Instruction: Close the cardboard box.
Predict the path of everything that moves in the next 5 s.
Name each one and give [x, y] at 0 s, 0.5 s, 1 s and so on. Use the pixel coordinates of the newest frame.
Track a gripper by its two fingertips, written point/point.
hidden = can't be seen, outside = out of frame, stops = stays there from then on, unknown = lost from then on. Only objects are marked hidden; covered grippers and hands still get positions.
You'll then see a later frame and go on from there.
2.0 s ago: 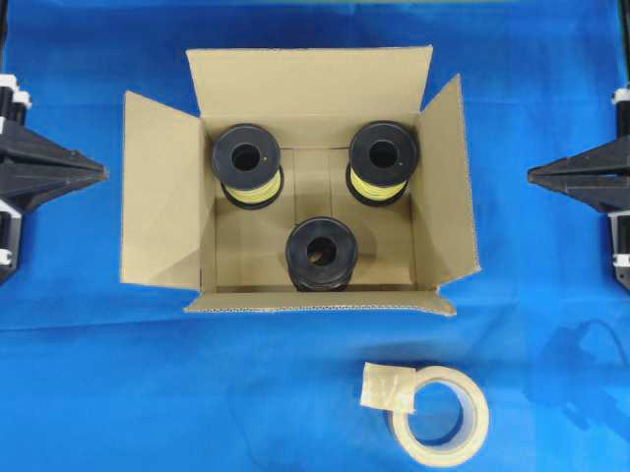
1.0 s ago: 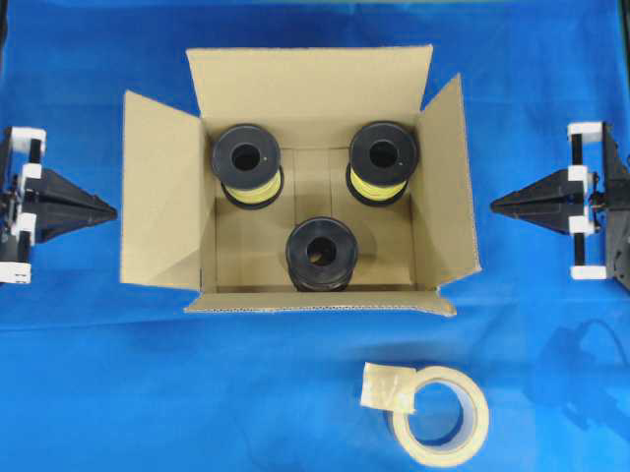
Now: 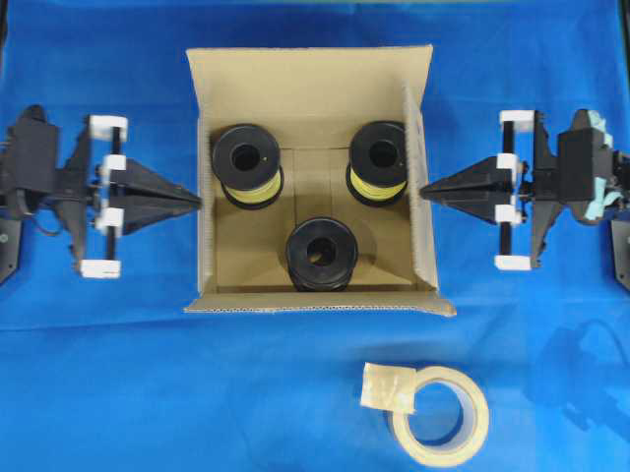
cardboard box: [316, 181] [316, 181] [316, 181] [316, 179] [316, 172] [316, 168] stops
robot's left gripper: [199, 202]/[199, 207] [262, 185]/[263, 189] [270, 195]/[270, 199] [277, 198]/[277, 202] [331, 130]/[331, 135] [353, 109]/[354, 113] [353, 117]/[354, 120] [350, 115]/[351, 119] stops
robot's right gripper: [425, 196]/[426, 187] [379, 194]/[380, 186] [373, 200]/[374, 193] [372, 201]/[373, 194] [371, 201]/[372, 194] [370, 202]/[371, 194] [369, 200]/[370, 193] [399, 212]/[399, 203] [454, 347]/[450, 337] [433, 361]/[430, 352] [419, 277]/[418, 268]

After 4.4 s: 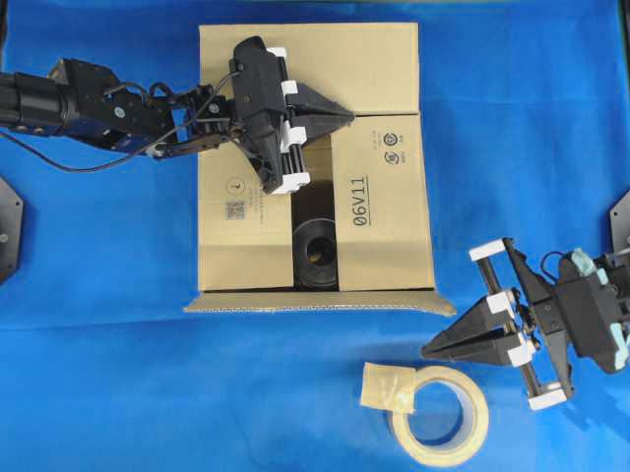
cardboard box: [316, 168] [315, 166] [315, 167] [315, 165] [315, 164] [315, 164] [315, 164] [315, 165] [315, 171] [315, 198] [316, 208]
robot's left gripper: [348, 115]/[349, 119] [348, 116]/[349, 120] [347, 117]/[348, 121] [347, 117]/[348, 121] [342, 82]/[343, 86] outside outside [305, 4]/[306, 8] [303, 21]/[304, 25] [293, 85]/[293, 89] [280, 145]/[280, 149]
robot's right gripper: [433, 362]/[430, 353] [422, 302]/[420, 293] [408, 231]/[408, 224] [402, 232]/[403, 225] [401, 232]/[402, 224] [401, 230]/[401, 223] [400, 230]/[401, 223] [400, 230]/[401, 223] [400, 230]/[400, 223] [399, 227]/[399, 220] [399, 223]/[399, 215]

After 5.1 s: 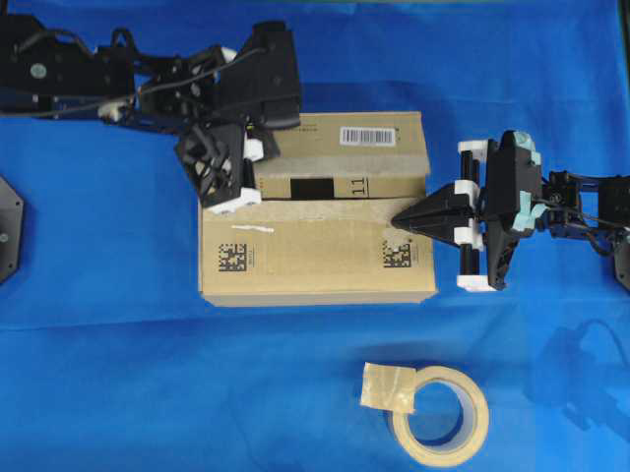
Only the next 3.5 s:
robot's left gripper: [277, 151]/[277, 155] [271, 168]/[272, 172] [269, 172]/[270, 175] [273, 170]/[273, 174] [248, 178]/[248, 182] [226, 194]/[227, 198] [228, 201]/[228, 205] [228, 201]/[228, 205]
robot's right gripper: [399, 223]/[399, 216] [398, 221]/[399, 213] [396, 197]/[397, 190] stops

